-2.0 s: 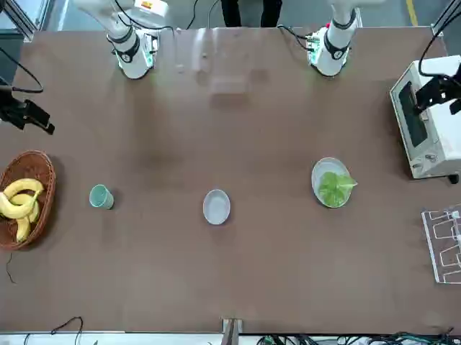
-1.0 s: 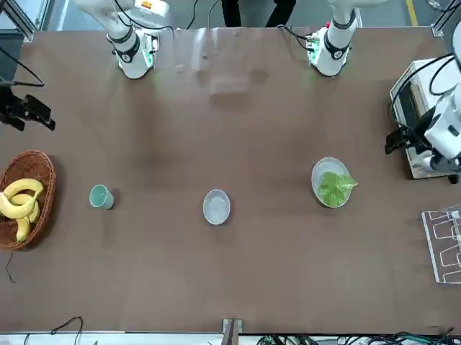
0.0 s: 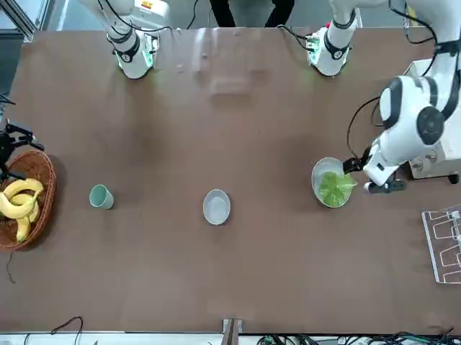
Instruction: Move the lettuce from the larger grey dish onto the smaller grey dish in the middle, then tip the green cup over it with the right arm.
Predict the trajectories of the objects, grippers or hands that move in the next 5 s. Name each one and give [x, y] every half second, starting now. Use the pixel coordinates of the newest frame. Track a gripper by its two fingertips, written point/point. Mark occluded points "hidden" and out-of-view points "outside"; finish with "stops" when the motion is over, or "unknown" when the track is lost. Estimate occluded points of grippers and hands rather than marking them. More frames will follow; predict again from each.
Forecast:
green lettuce leaf: [336, 188] [336, 188] [335, 189] [334, 188] [330, 185] [326, 183] [304, 186] [269, 194] [235, 201] [225, 205] [222, 208]
left gripper: [44, 149]/[25, 178] [52, 162]/[38, 193] [61, 171]/[51, 202] [69, 175]/[59, 206] [72, 180]/[63, 210] [76, 186]/[67, 214] [79, 189]/[70, 217] [81, 191]/[71, 219] [82, 194]/[73, 221] [85, 193]/[77, 220] [88, 192]/[81, 219]
right gripper: [344, 167]/[345, 173] [332, 175]/[334, 182] [328, 184]/[330, 190] [327, 189]/[329, 195] [326, 189]/[328, 195] [325, 189]/[328, 195] [304, 192]/[307, 198] [268, 198]/[272, 203] [233, 204]/[237, 209] [223, 207]/[228, 212] [221, 209]/[225, 214]

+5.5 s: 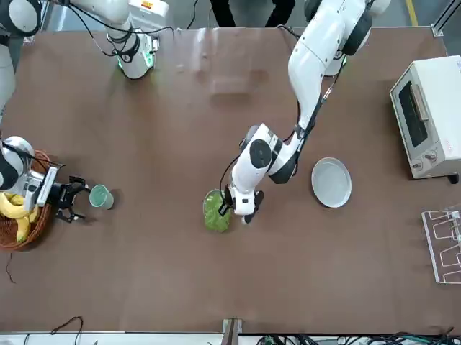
green cup: [102, 197] [102, 197] [102, 197] [102, 197] [103, 199] [103, 201] [104, 203] [108, 206] [121, 215] [136, 221] [155, 223]
left gripper: [91, 191]/[86, 218] [93, 188]/[89, 215] [95, 187]/[91, 214] [98, 187]/[94, 215] [102, 188]/[97, 217] [104, 190]/[100, 216] [106, 192]/[102, 215] [111, 196]/[107, 218] [123, 203]/[119, 227] [138, 209]/[133, 234] [158, 211]/[154, 236]
right gripper: [218, 211]/[223, 216] [216, 216]/[221, 221] [231, 211]/[236, 217] [283, 192]/[289, 199] [332, 155]/[335, 162] [361, 133]/[363, 140] [377, 122]/[380, 128] [385, 118]/[387, 124] stops

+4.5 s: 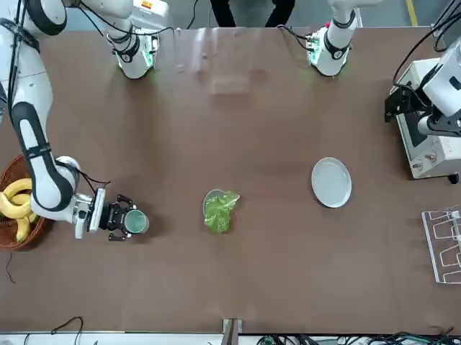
green cup: [136, 221] [155, 223] [172, 221] [182, 216] [183, 208] [188, 202] [193, 196] [198, 190] [199, 195] [200, 201] [201, 202]
left gripper: [138, 209]/[133, 234] [158, 211]/[154, 236] [175, 210]/[171, 234] [186, 205]/[180, 228] [189, 197]/[180, 218] [194, 191]/[185, 212] [199, 185]/[189, 206] [204, 179]/[194, 199] [205, 183]/[194, 202] [206, 189]/[195, 206] [208, 189]/[196, 205]
right gripper: [385, 116]/[387, 122] [385, 115]/[387, 122] [387, 112]/[390, 118] [389, 110]/[392, 116] [390, 109]/[393, 115] [395, 110]/[397, 116] [399, 111]/[401, 117] [403, 112]/[406, 118] [405, 111]/[407, 117] stops

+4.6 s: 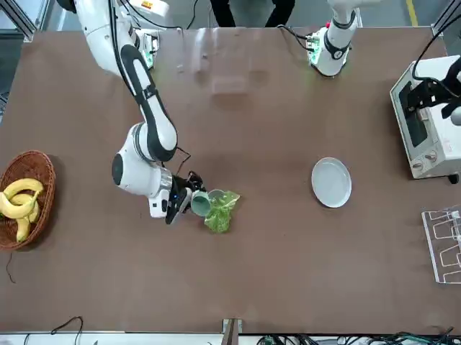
green cup: [200, 203] [202, 201] [203, 200] [203, 199] [203, 198] [204, 197] [205, 195] [205, 193] [206, 190] [207, 189] [208, 186]
left gripper: [206, 190]/[195, 207] [208, 189]/[196, 205] [210, 188]/[197, 203] [211, 189]/[198, 201] [211, 190]/[198, 199] [212, 189]/[199, 197] [212, 187]/[200, 195] [213, 185]/[200, 193] [214, 183]/[201, 190] [214, 182]/[201, 189] [215, 179]/[202, 186]
right gripper: [405, 111]/[407, 118] [408, 112]/[410, 118] [411, 113]/[413, 119] [410, 114]/[412, 120] [409, 115]/[411, 121] [412, 116]/[415, 121] stops

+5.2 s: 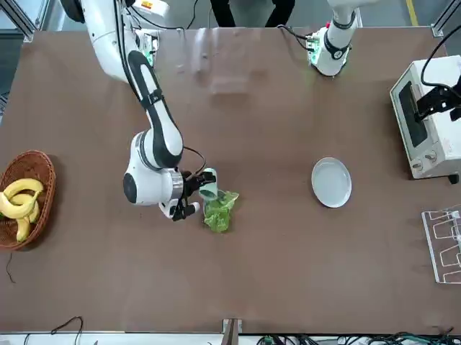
green cup: [208, 185] [209, 181] [211, 177] [212, 174] [207, 178] [191, 185] [169, 187] [143, 180] [132, 177] [124, 175] [117, 172]
left gripper: [216, 178]/[203, 184] [217, 176]/[205, 181] [219, 174]/[206, 177] [220, 172]/[208, 174] [215, 174]/[202, 178] [196, 176]/[185, 188] [171, 176]/[165, 194] [143, 171]/[144, 191] [131, 167]/[134, 188] [123, 164]/[127, 186] [115, 162]/[120, 183]
right gripper: [414, 116]/[416, 121] [414, 116]/[416, 121] [414, 116]/[416, 122] [415, 116]/[417, 122] [416, 117]/[418, 123] [418, 125]/[421, 131] [420, 133]/[423, 140] [418, 135]/[420, 142] [416, 136]/[419, 143] stops

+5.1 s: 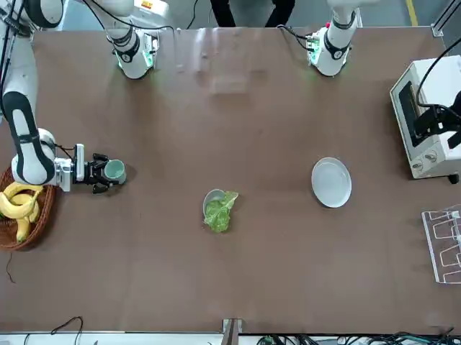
left gripper: [114, 161]/[118, 183] [113, 160]/[120, 186] [108, 162]/[111, 189] [92, 170]/[89, 197] [85, 187]/[76, 214] [83, 199]/[72, 223] [76, 200]/[71, 212] [61, 191]/[59, 198] [54, 178]/[52, 184] [57, 170]/[55, 176] [60, 164]/[58, 170]

